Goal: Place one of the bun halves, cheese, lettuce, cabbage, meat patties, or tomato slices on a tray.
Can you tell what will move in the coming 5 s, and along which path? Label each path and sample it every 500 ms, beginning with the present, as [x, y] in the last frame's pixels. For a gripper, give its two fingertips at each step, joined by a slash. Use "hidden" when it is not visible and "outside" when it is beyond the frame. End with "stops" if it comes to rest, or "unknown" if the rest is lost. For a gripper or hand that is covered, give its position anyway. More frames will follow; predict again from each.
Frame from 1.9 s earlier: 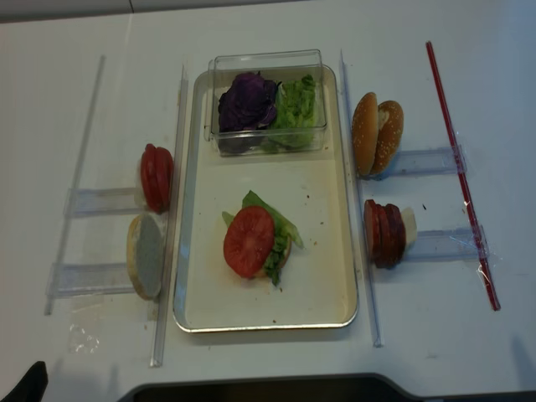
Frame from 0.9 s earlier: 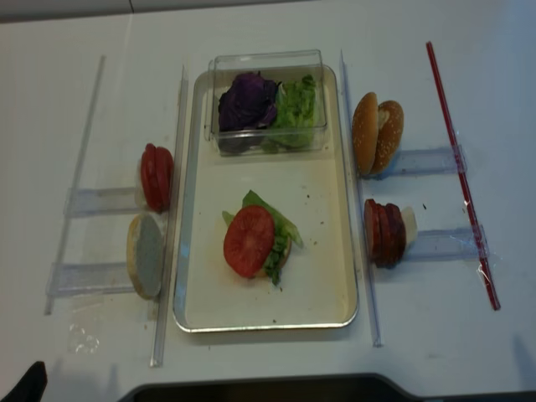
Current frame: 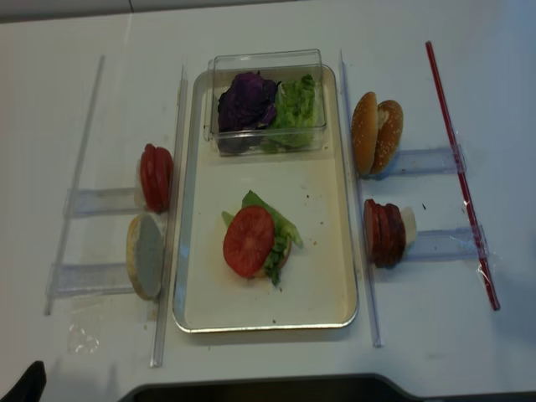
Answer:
right gripper: outside [492, 160]/[494, 164] [450, 146]/[452, 149] [405, 171]/[424, 172] [360, 197]/[396, 194] [361, 208]/[392, 206] [363, 212]/[390, 209] [365, 216]/[388, 212] [366, 219]/[384, 216] [369, 219]/[377, 219] [369, 220]/[376, 219]

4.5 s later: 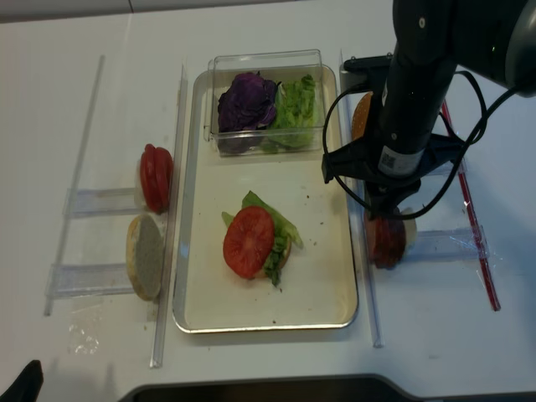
round pink meat slice: [373, 230] [373, 230] [371, 226] [370, 219] [370, 213] [364, 206] [353, 196] [325, 195] [294, 200] [276, 222] [266, 217]
right gripper: [368, 219]/[377, 219] [369, 220]/[376, 219] [370, 212]/[377, 211] [370, 204]/[377, 204] [371, 200]/[377, 200] [365, 194]/[372, 194] [355, 186]/[362, 186] [326, 184]/[332, 185] [298, 187]/[303, 190] [284, 208]/[288, 212] [274, 203]/[278, 208]

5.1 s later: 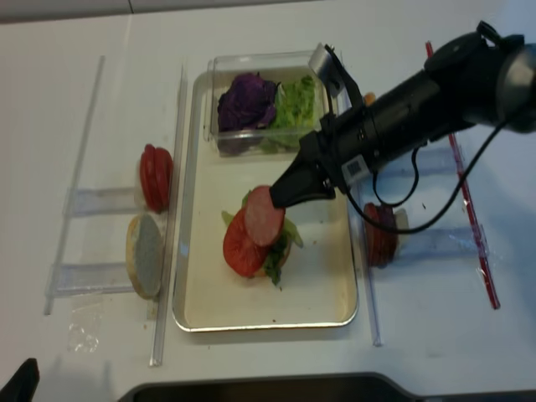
round pink meat slice: [265, 216] [260, 211] [259, 211] [256, 217] [256, 224] [257, 227] stops
right gripper: [273, 201]/[276, 206] [270, 198]/[273, 203] [269, 198]/[273, 204] [268, 205]/[271, 211] [268, 212]/[271, 218] [267, 214]/[272, 221] [263, 210]/[280, 224] [261, 209]/[282, 224] [262, 195]/[281, 207] [253, 150]/[273, 161] [261, 98]/[286, 104]

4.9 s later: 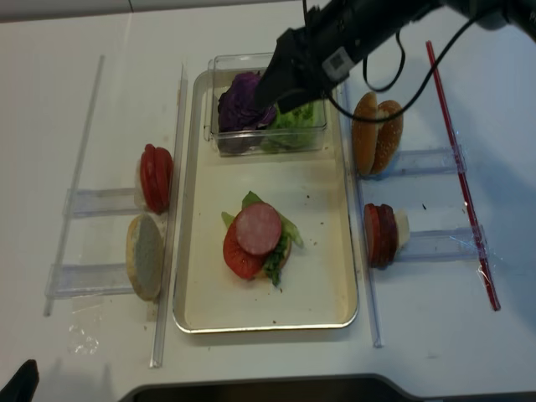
right gripper: [257, 104]/[281, 111] [283, 70]/[313, 70] [363, 53]/[399, 44] [449, 49]/[491, 38] [502, 51]/[534, 42] [526, 75]/[534, 69] outside outside outside outside outside

